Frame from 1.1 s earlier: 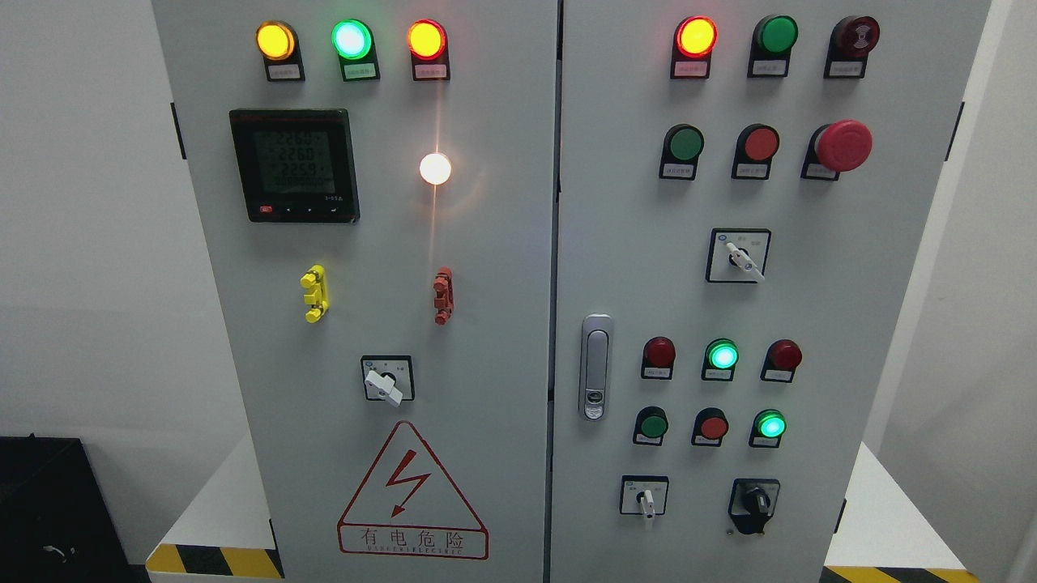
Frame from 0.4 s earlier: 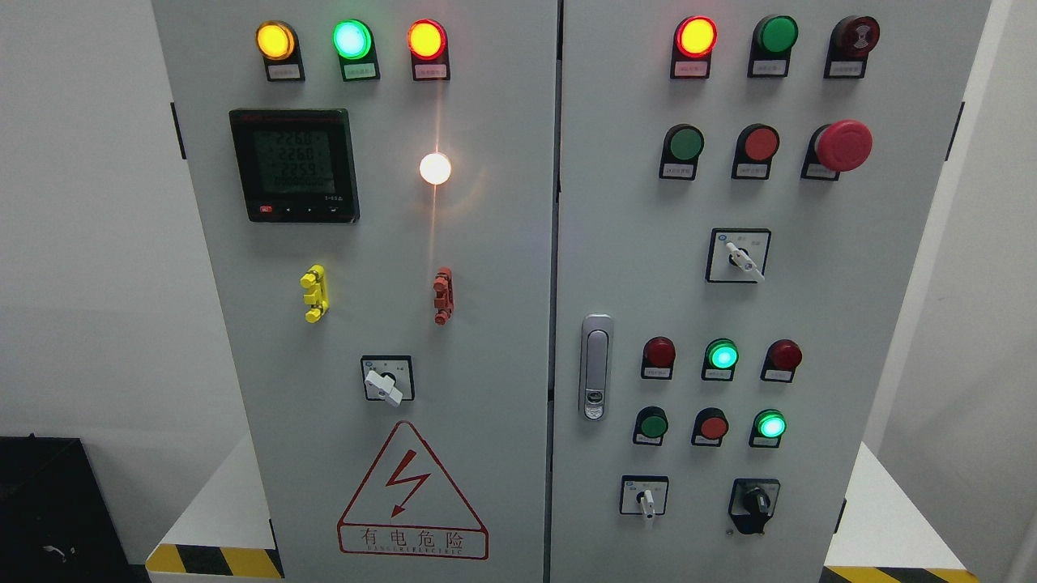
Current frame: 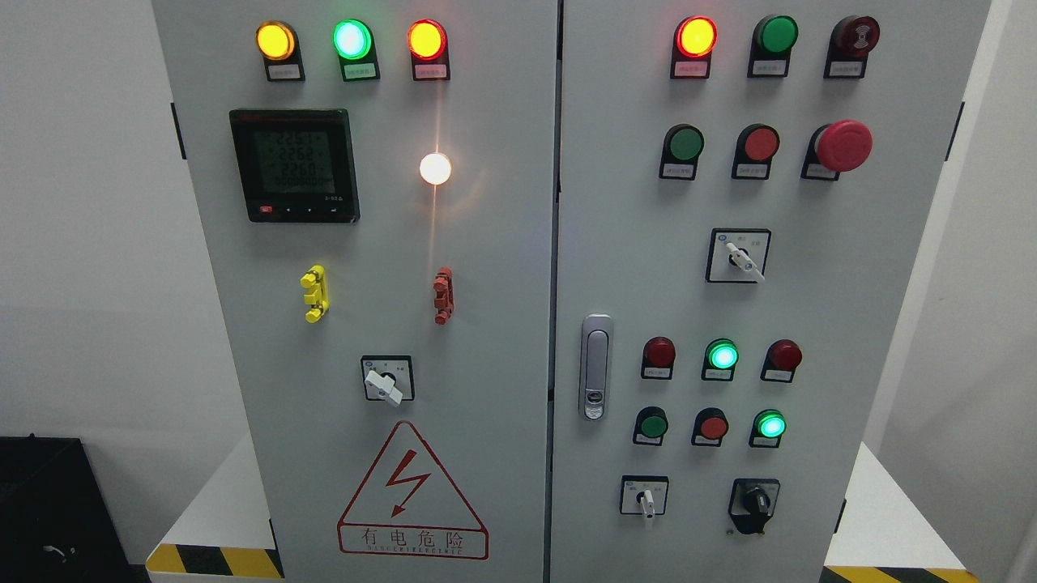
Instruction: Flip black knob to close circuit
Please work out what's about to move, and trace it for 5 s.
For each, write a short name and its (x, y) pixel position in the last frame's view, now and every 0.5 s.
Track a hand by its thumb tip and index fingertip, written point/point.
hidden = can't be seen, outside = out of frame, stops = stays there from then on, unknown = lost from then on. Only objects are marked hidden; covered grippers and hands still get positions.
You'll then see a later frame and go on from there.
robot hand: outside outside outside outside outside (729, 572)/(787, 567) (732, 561)/(790, 557) (736, 542)/(795, 542) (740, 524)/(800, 526) stops

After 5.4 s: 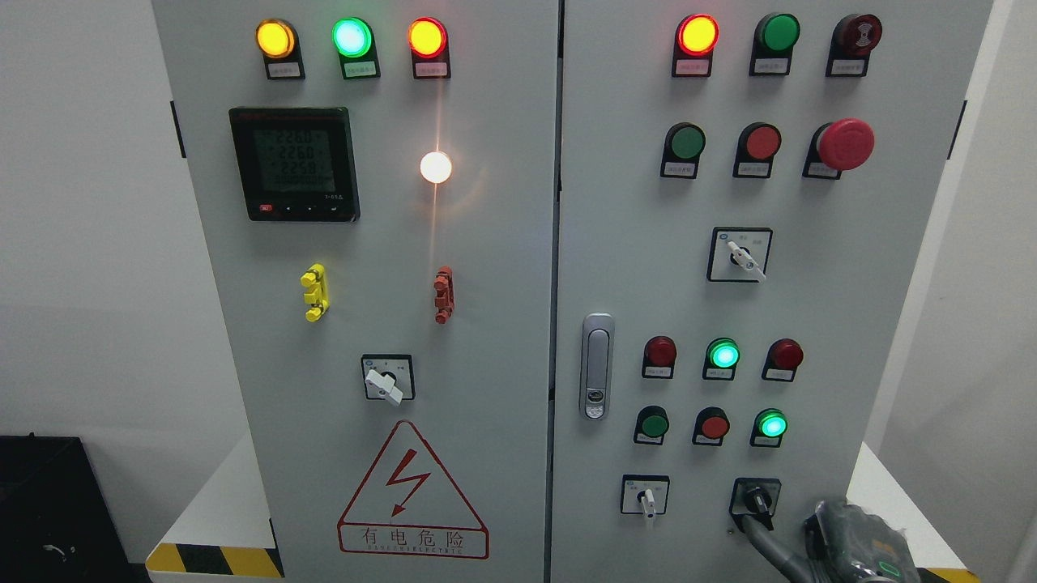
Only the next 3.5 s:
robot hand: (745, 520)/(810, 525) (751, 519)/(815, 523) (756, 518)/(819, 522) (757, 518)/(822, 521) (749, 518)/(811, 523) (745, 532)/(804, 539) (728, 562)/(782, 562) outside

